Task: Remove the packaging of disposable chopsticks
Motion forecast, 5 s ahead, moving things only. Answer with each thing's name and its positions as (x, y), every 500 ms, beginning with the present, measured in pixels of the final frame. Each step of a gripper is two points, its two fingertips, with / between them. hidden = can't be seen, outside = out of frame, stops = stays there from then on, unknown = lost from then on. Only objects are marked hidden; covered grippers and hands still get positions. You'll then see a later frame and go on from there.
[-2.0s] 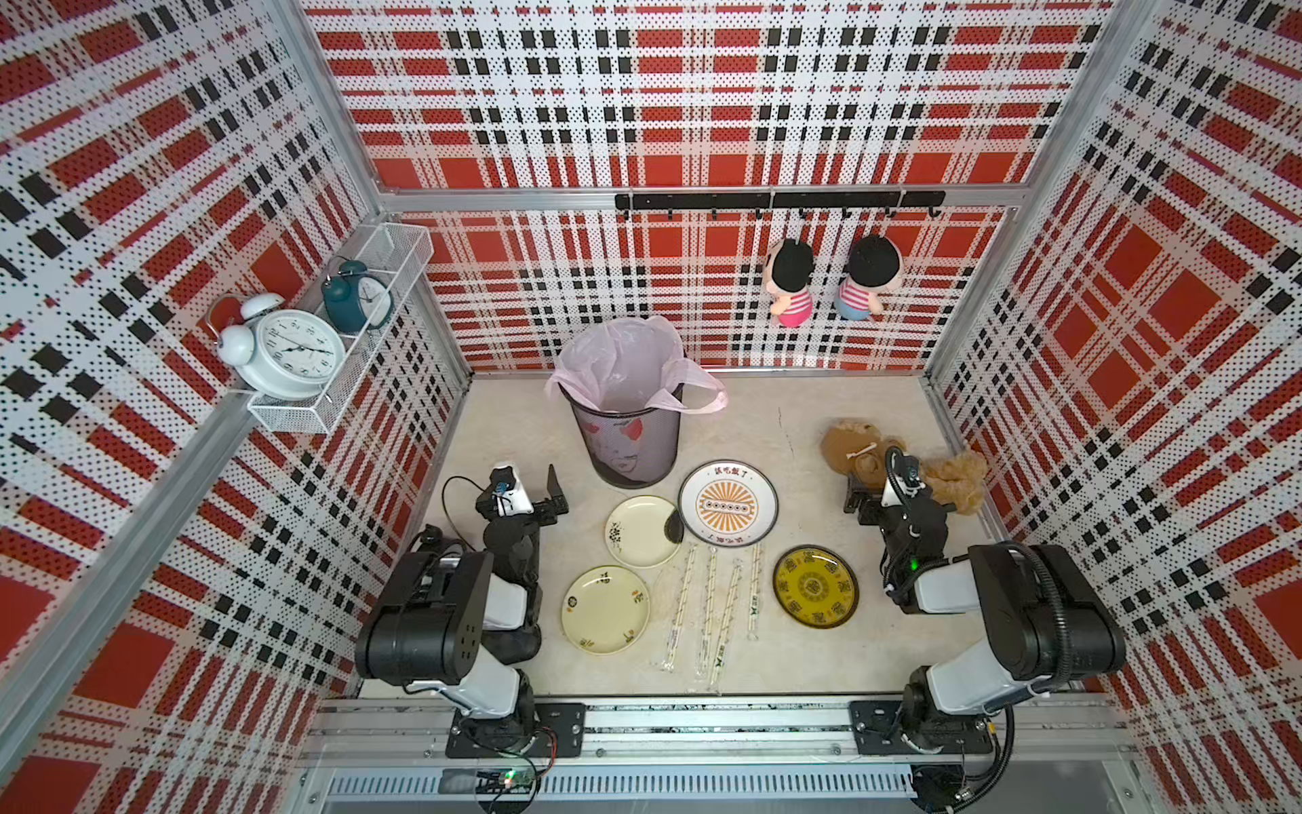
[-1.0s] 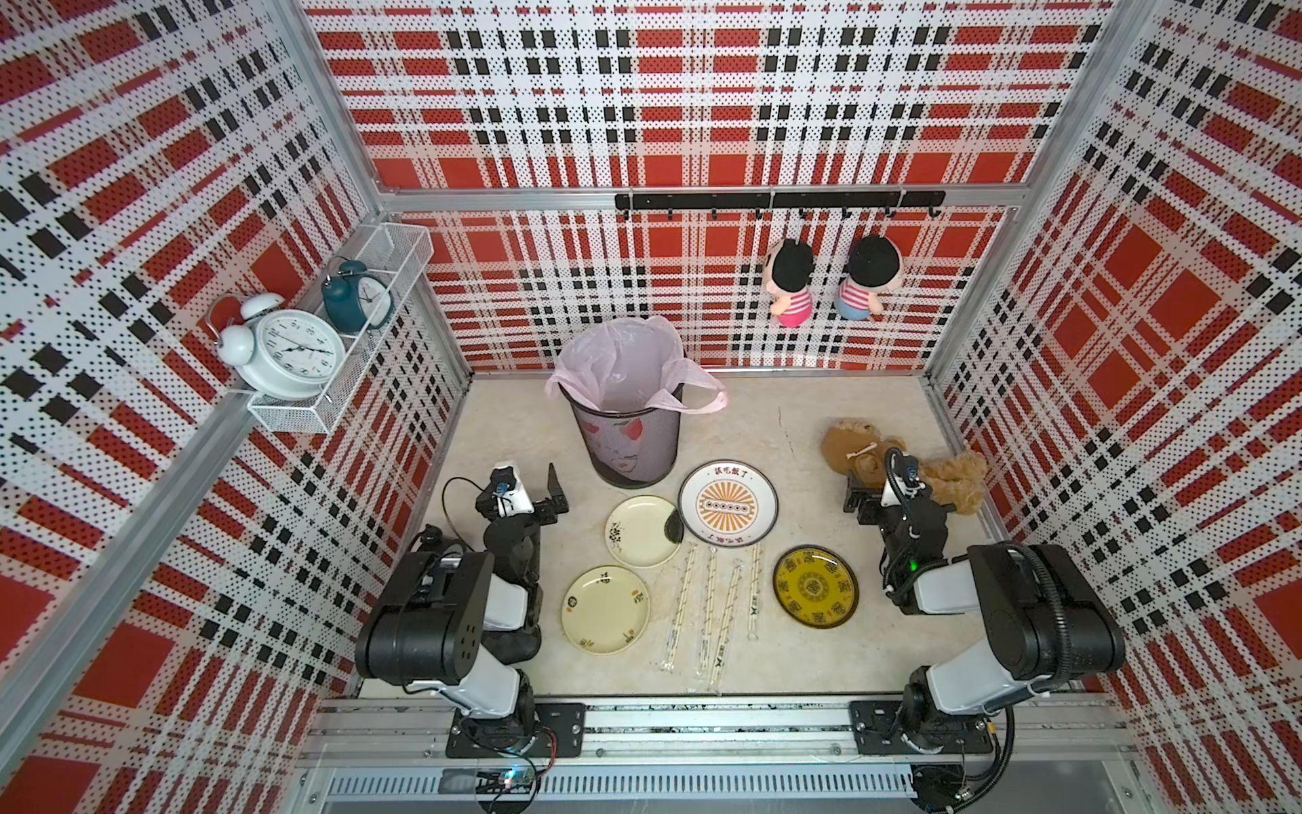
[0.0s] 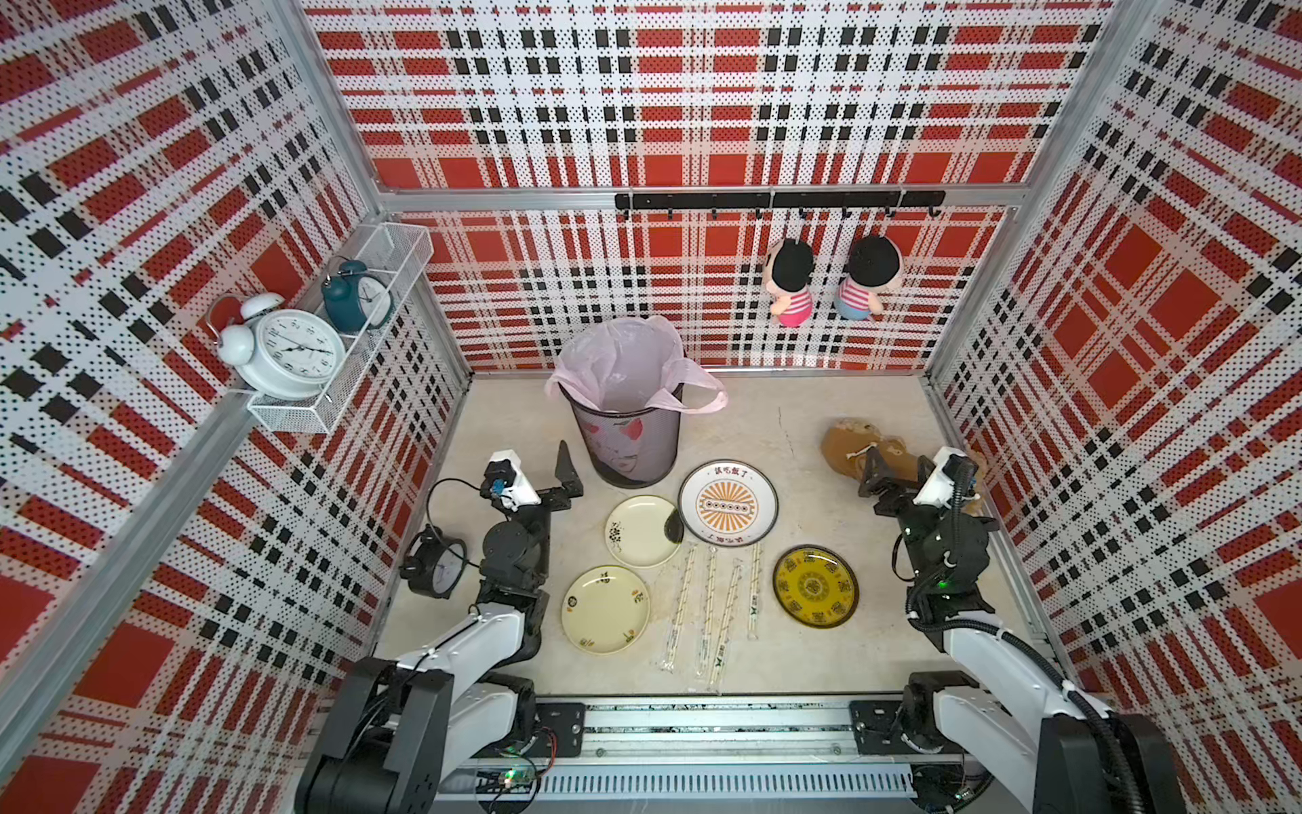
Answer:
wooden chopsticks: (755, 590) (755, 590) (755, 590) (755, 590) (755, 590) (755, 590) hidden (761, 613) (761, 614) (768, 621) (777, 626)
clear plastic chopstick wrapper: (755, 592) (755, 592) (755, 592) (755, 592) (755, 592) (755, 592) hidden (761, 615) (761, 616) (768, 623) (777, 628)
robot's left gripper: (511, 452)/(565, 444) (546, 471)/(586, 473) (602, 492)/(631, 518) (650, 501)/(683, 522) (657, 525)/(697, 544) (653, 524)/(694, 542) (650, 526)/(692, 543) (652, 526)/(694, 544) (650, 527)/(692, 545) (658, 529)/(698, 549) (661, 532)/(702, 552)
robot's right gripper: (872, 449)/(918, 459) (827, 466)/(864, 467) (775, 516)/(815, 507) (755, 553)/(792, 545) (738, 591)/(764, 585) (744, 597)/(762, 594) (746, 607)/(754, 605) (750, 624)/(771, 619) (751, 618)/(767, 613) (766, 619)/(769, 618) (772, 625)/(774, 624)

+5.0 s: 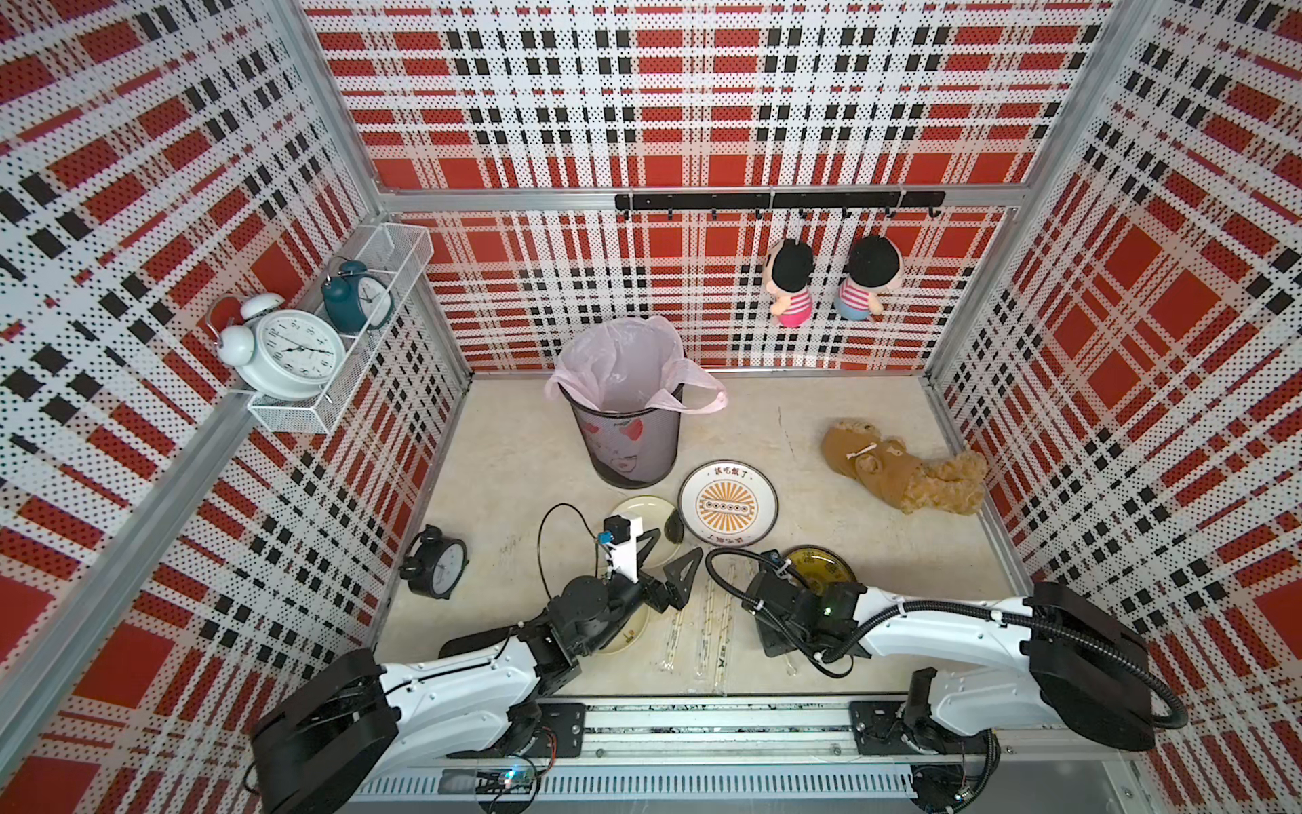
wooden chopsticks: (777, 627) (773, 608) (755, 575) (731, 547) (714, 555) (698, 562) (701, 562) (706, 563) (713, 568) (719, 567) (723, 552)
clear plastic chopstick wrapper: (777, 629) (773, 610) (755, 578) (733, 551) (716, 559) (700, 566) (703, 566) (707, 567) (713, 570) (719, 569) (723, 555)
robot's left gripper: (661, 532)/(701, 552) (670, 531)/(707, 554) (682, 528)/(712, 554) (681, 518)/(706, 549) (693, 524)/(714, 555) (707, 531)/(713, 539) (712, 536)/(713, 539) (720, 537)/(721, 540) (718, 534)/(727, 554) (716, 519)/(724, 536) (717, 516)/(719, 519)
robot's right gripper: (772, 625)/(774, 624) (773, 620)/(775, 619) (759, 594)/(761, 593) (740, 563)/(741, 562) (726, 579)/(727, 578) (715, 586)/(716, 584) (708, 600)/(718, 559) (707, 599)/(712, 573) (711, 591)/(711, 589) (715, 592)/(715, 590) (717, 573)/(718, 571)

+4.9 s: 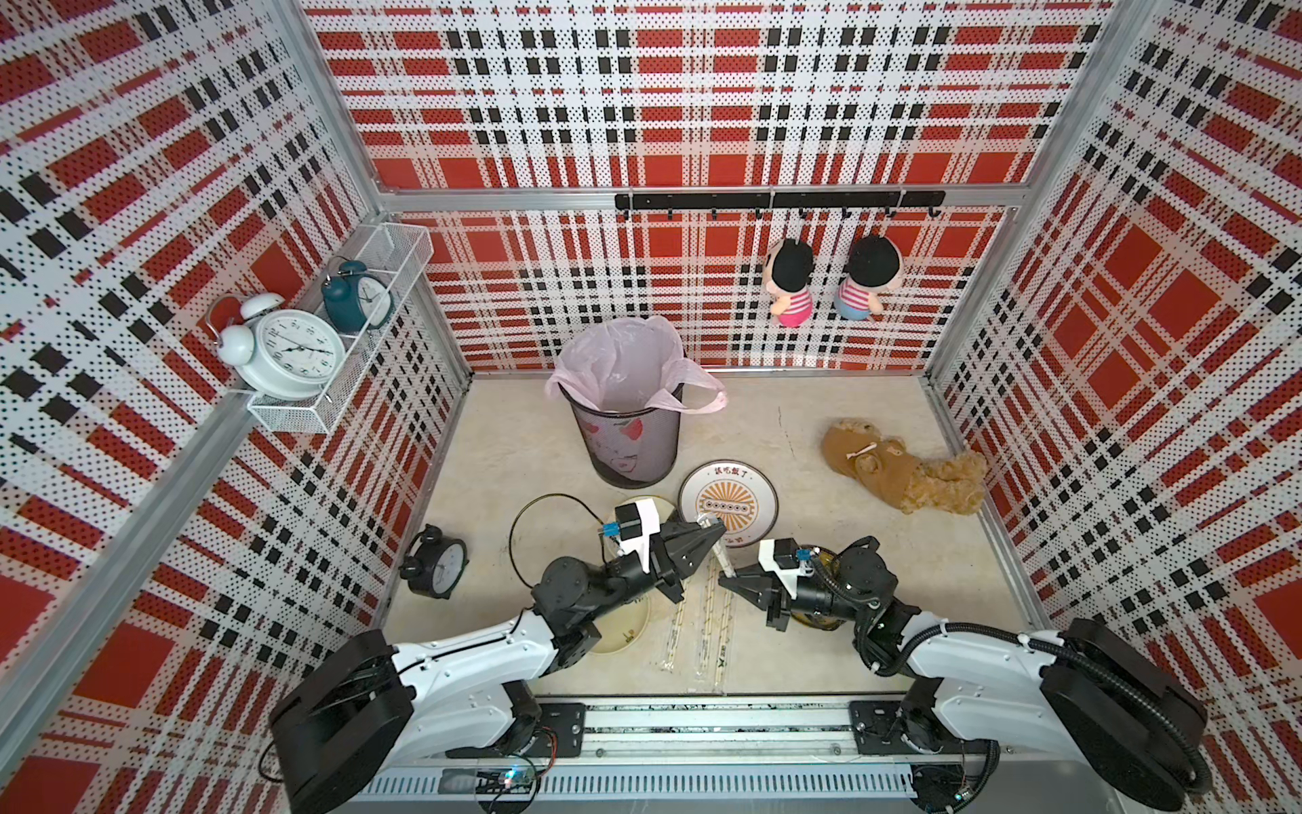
wooden chopsticks: (724, 558) (718, 537) (721, 534) (722, 533) (722, 530) (723, 529) (724, 529) (724, 529) (723, 526) (723, 516) (728, 507)
clear plastic chopstick wrapper: (724, 560) (720, 541) stops
robot's left gripper: (721, 521)/(722, 524) (718, 501)/(720, 504) (723, 495)/(725, 498) (725, 491)/(727, 494) (727, 488)/(729, 491) (726, 490)/(728, 493) (728, 488)/(731, 492) (729, 487)/(732, 491) (727, 496)/(729, 499) (735, 505)/(737, 508) (735, 508)/(738, 515)
robot's right gripper: (720, 577)/(721, 575) (714, 558)/(714, 556) (714, 556)/(715, 553) (715, 553)/(715, 550) (714, 551)/(715, 549) (715, 553)/(715, 551) (716, 553)/(717, 551) (717, 553)/(718, 551) (716, 549)/(716, 546) (716, 536)/(717, 534) (717, 532)/(718, 530)

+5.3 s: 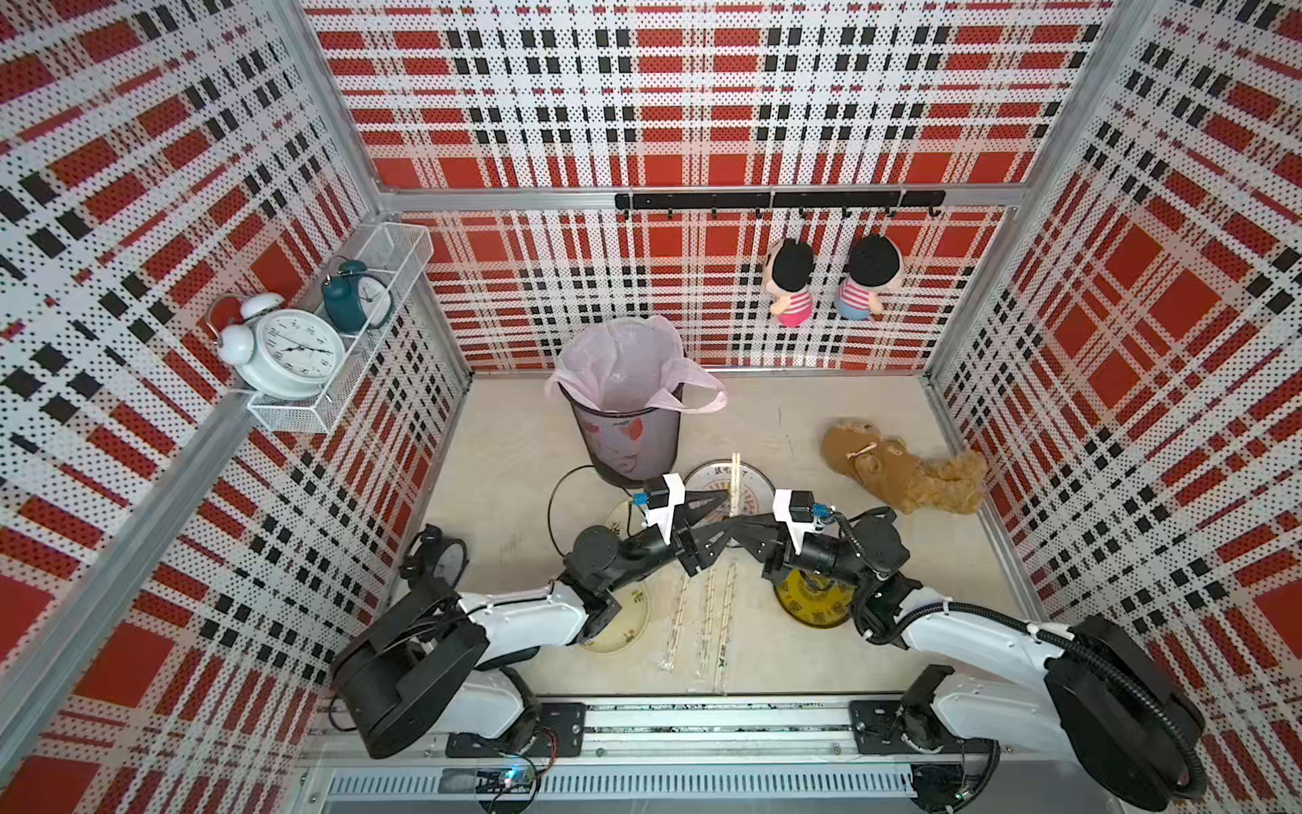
robot's left gripper: (727, 492)/(742, 518) (725, 463)/(744, 496) (737, 488)/(740, 495) (736, 505)/(739, 512) (730, 507)/(740, 525) (727, 483)/(744, 519) (740, 495)/(743, 503) (744, 511)/(747, 518) (733, 513)/(734, 517) (730, 519)/(731, 523) (736, 529)/(738, 532)
robot's right gripper: (721, 526)/(722, 524) (723, 531)/(724, 529) (722, 532)/(723, 529) (721, 530)/(721, 528) (724, 531)/(725, 528) (725, 534)/(725, 532) (725, 538)/(726, 535) (727, 538)/(727, 536) (723, 552)/(731, 523) (728, 517)/(740, 472) (726, 512)/(728, 500)

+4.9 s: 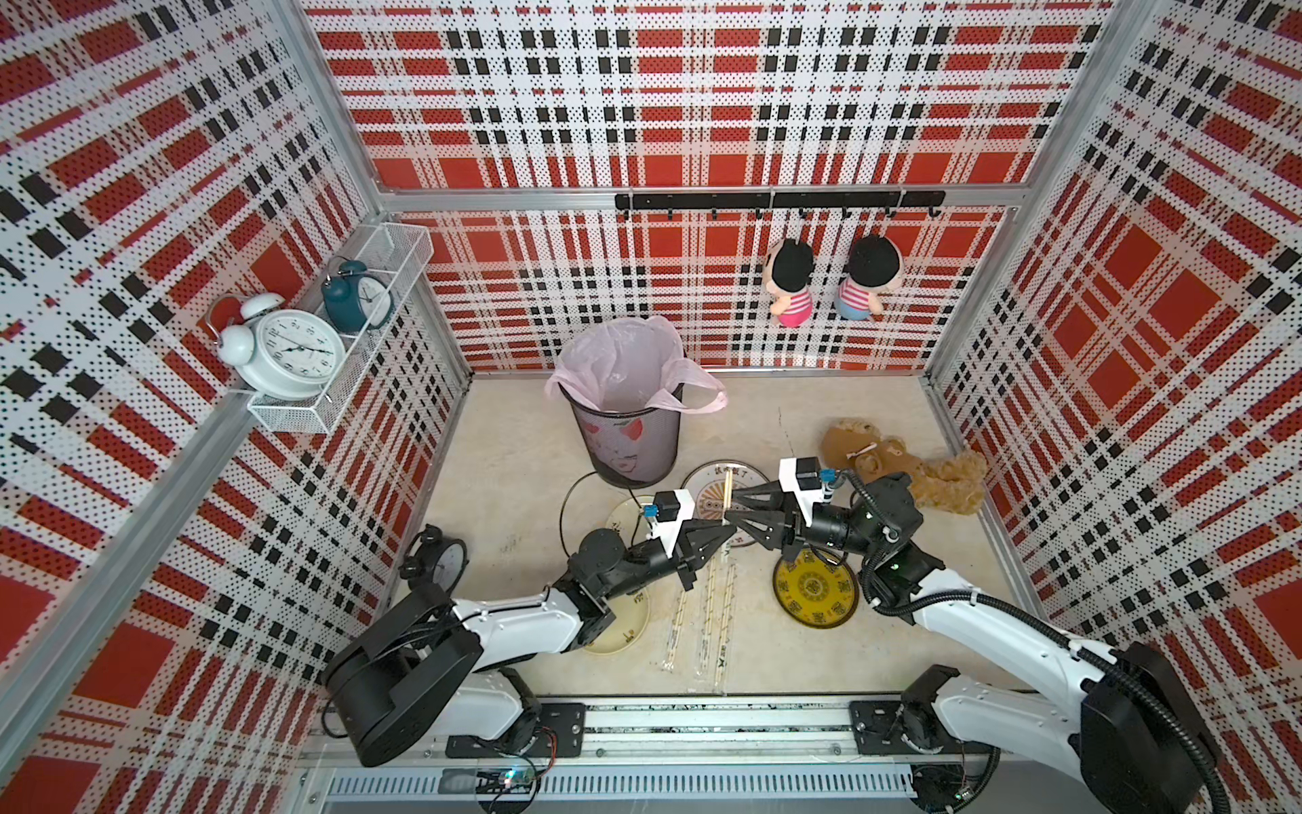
wooden chopsticks: (726, 517) (730, 525) (728, 523) (728, 526) (729, 530) (731, 525) (733, 519) (739, 510) (751, 498) (760, 498) (769, 507)
clear plastic chopstick wrapper: (724, 554) (726, 558) (724, 558) (724, 557) (725, 556) (727, 558) (728, 567) (724, 574) (715, 570) (690, 502) (663, 417)
robot's left gripper: (734, 526)/(735, 529) (737, 530)/(739, 534) (736, 528)/(738, 532) (729, 517)/(743, 541) (737, 523)/(739, 526) (738, 524)/(741, 529) (737, 540)/(740, 546) (735, 546)/(738, 552) (728, 552)/(729, 553) (696, 523)/(696, 524) (650, 374)/(651, 374)
robot's right gripper: (726, 514)/(729, 496) (726, 513)/(727, 504) (725, 513)/(725, 508) (725, 515)/(725, 513) (727, 517)/(727, 515) (729, 512)/(729, 510) (731, 510)/(732, 508) (735, 503)/(735, 502) (752, 485)/(753, 483) (764, 464)/(764, 462) (770, 496)/(771, 495)

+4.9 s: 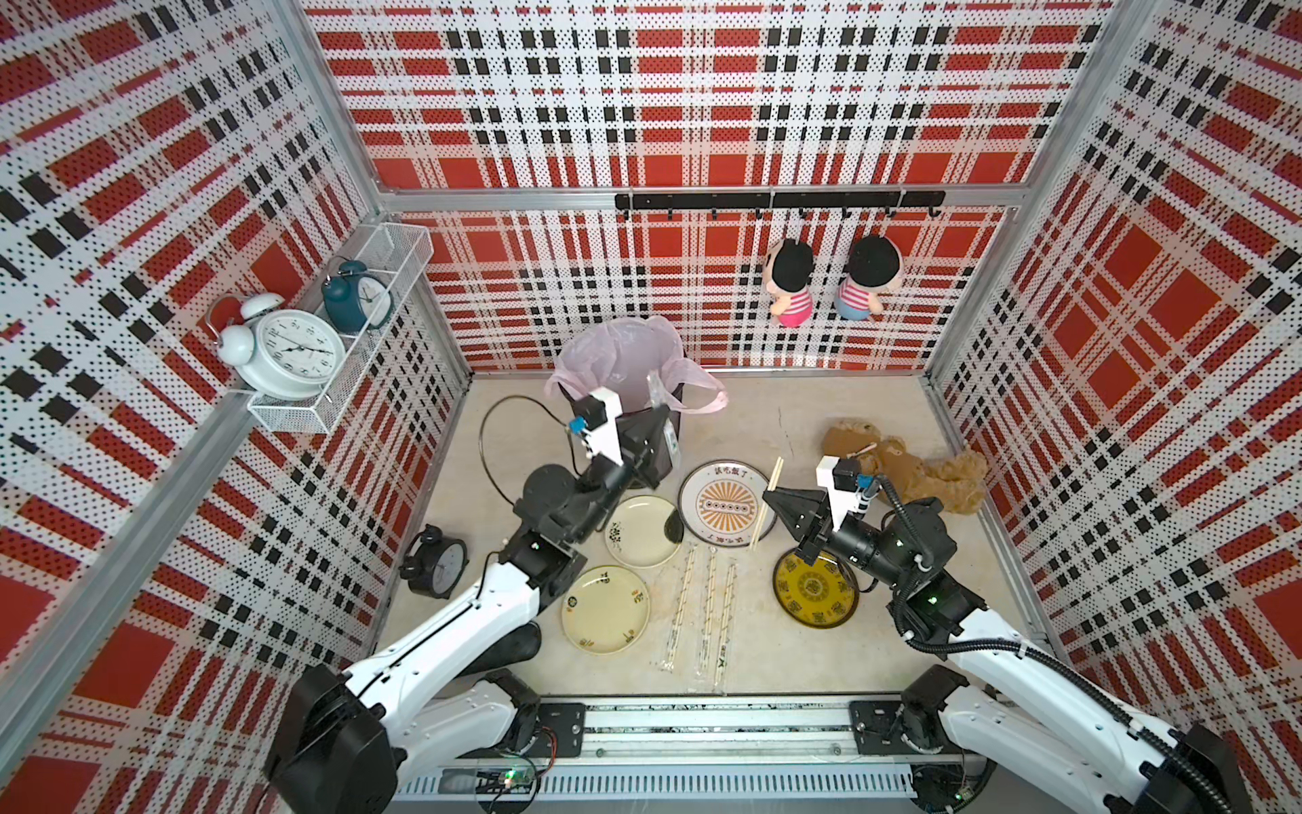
robot's left gripper: (663, 405)/(664, 405) (626, 311)/(627, 311) (625, 351)/(632, 351) (602, 341)/(643, 340) (614, 338)/(632, 337) (608, 351)/(659, 350) (566, 352)/(618, 347) (574, 360)/(624, 356) (584, 350)/(636, 349) (556, 359)/(608, 353) (561, 359)/(612, 353)

